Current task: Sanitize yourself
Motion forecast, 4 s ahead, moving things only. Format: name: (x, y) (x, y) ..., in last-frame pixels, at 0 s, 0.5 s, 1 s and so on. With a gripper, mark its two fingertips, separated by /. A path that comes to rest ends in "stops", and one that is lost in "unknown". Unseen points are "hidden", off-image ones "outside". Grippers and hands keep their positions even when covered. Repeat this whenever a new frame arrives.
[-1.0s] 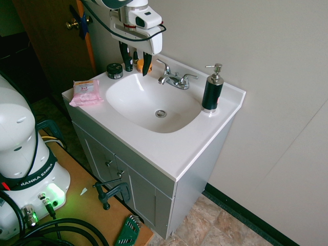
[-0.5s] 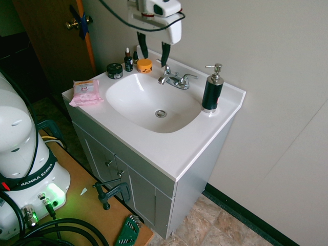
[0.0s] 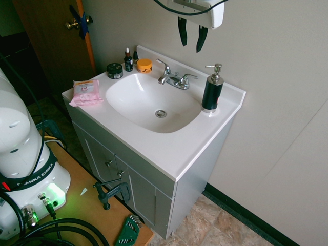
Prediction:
gripper: (199, 50)/(184, 43) (213, 55)/(204, 50) (215, 61)/(214, 60) (220, 62)/(220, 62) (223, 63)/(223, 63) (222, 63)/(222, 63) (219, 60)/(219, 60) (185, 45)/(185, 45) (165, 60)/(159, 57)

